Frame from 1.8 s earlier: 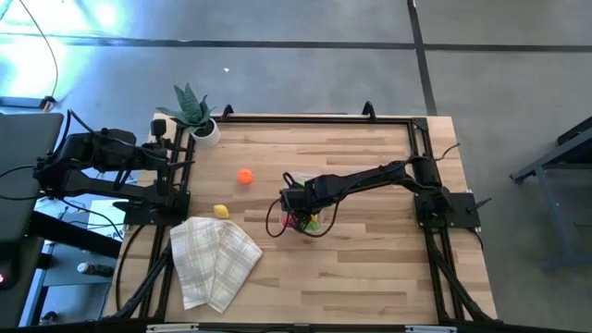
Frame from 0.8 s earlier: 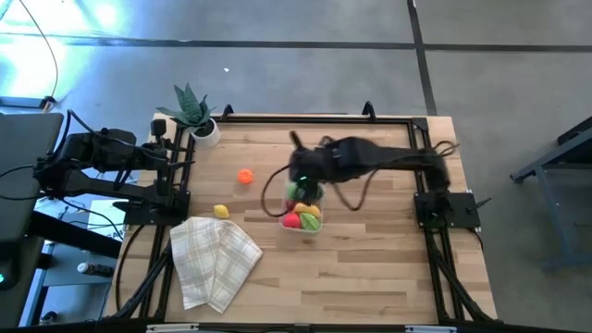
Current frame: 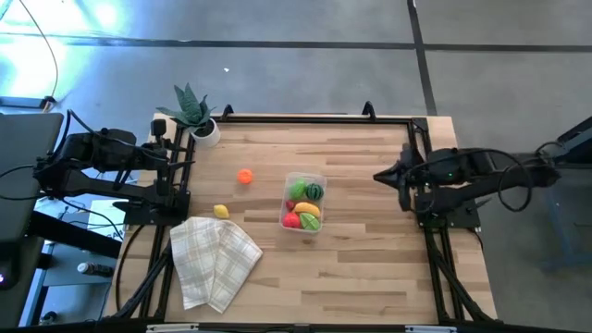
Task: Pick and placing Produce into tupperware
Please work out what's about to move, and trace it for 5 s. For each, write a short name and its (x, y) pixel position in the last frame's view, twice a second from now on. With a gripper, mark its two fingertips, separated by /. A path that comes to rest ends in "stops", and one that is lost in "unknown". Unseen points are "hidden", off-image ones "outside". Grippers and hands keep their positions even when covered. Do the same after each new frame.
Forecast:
robot's left gripper: (195, 153)/(195, 161) (195, 153)/(195, 161) (195, 153)/(195, 161) (195, 153)/(195, 161) (196, 152)/(196, 160) (201, 144)/(202, 153) (208, 136)/(211, 144) (203, 114)/(206, 122) (236, 136)/(237, 142) (240, 155)/(242, 161) (244, 155)/(246, 163)

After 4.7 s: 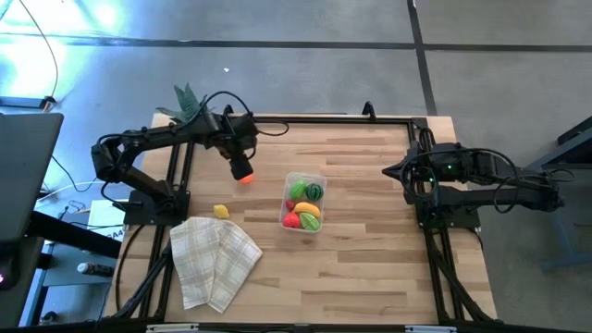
orange toy fruit: (244, 176) (244, 176) (244, 176) (244, 176) (244, 176) (244, 176) (244, 176) (244, 176) (246, 174) (262, 168) (292, 183)
robot's left gripper: (241, 155)/(243, 161) (242, 154)/(246, 165) (242, 165)/(245, 177) (246, 170)/(249, 183) (247, 172)/(250, 185) (248, 172)/(251, 184) (248, 172)/(250, 183) (246, 173)/(249, 183) (247, 173)/(249, 183) (266, 164)/(265, 175) (299, 175)/(293, 189)

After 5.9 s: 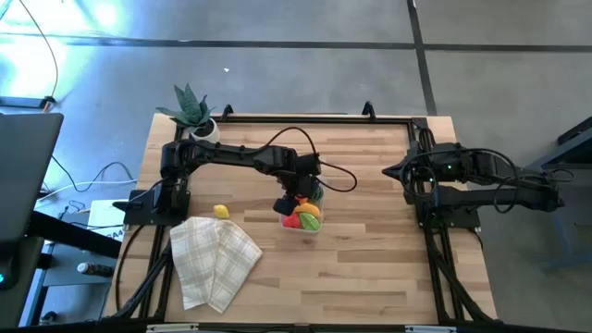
robot's left gripper: (307, 192)/(300, 203) (306, 193)/(300, 204) (306, 194)/(299, 205) (306, 193)/(299, 205) (306, 194)/(299, 207) (305, 192)/(297, 206) (304, 185)/(296, 199) (274, 159)/(268, 176) (240, 171)/(236, 188) (227, 195)/(220, 207) (228, 204)/(222, 214)

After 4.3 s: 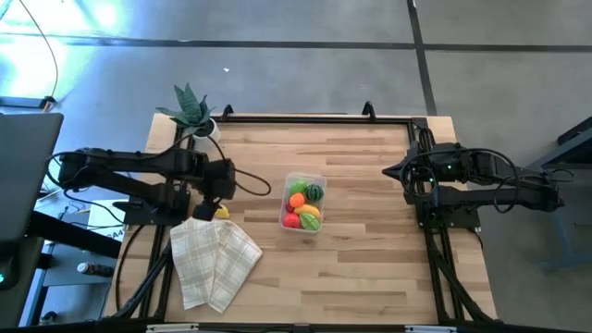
robot's left gripper: (229, 193)/(223, 207) (226, 202)/(220, 212) (227, 207)/(223, 216) (224, 203)/(219, 215) (224, 203)/(218, 217) (226, 206)/(220, 219) (228, 206)/(222, 220) (227, 209)/(223, 218) (227, 208)/(223, 218) (230, 206)/(227, 215) (253, 183)/(249, 194)

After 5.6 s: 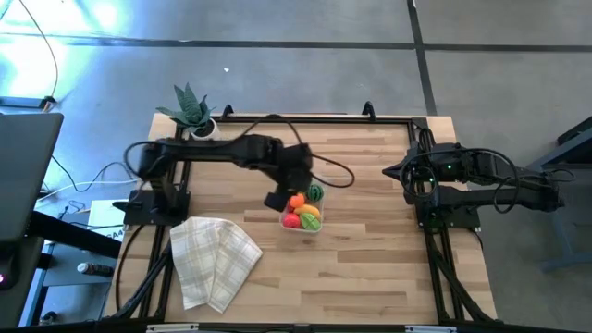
robot's left gripper: (302, 182)/(296, 193) (317, 200)/(309, 210) (320, 205)/(312, 214) (321, 204)/(313, 213) (321, 207)/(313, 215) (322, 206)/(313, 216) (322, 204)/(311, 215) (319, 188)/(308, 200) (281, 161)/(275, 176) (253, 158)/(252, 175) (233, 168)/(233, 169)

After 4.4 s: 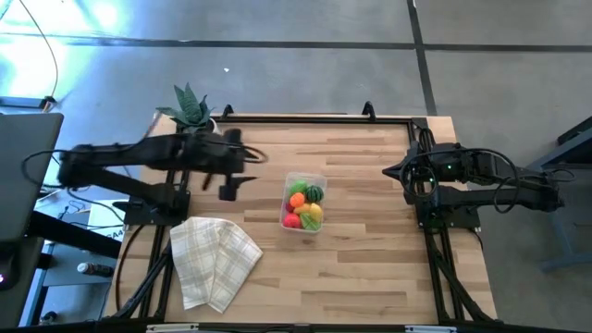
robot's left gripper: (260, 159)/(258, 177) (233, 164)/(233, 169) (228, 173)/(228, 175) (216, 170)/(216, 170) (216, 174)/(216, 174) stops
robot's right gripper: (382, 172)/(382, 172) (382, 172)/(382, 172) (382, 172)/(382, 172) (382, 172)/(382, 172) (382, 172)/(382, 172) (382, 172)/(382, 172) (379, 165)/(379, 165) (451, 144)/(451, 144) (421, 158)/(421, 158) (396, 170)/(396, 170) (371, 188)/(371, 188)

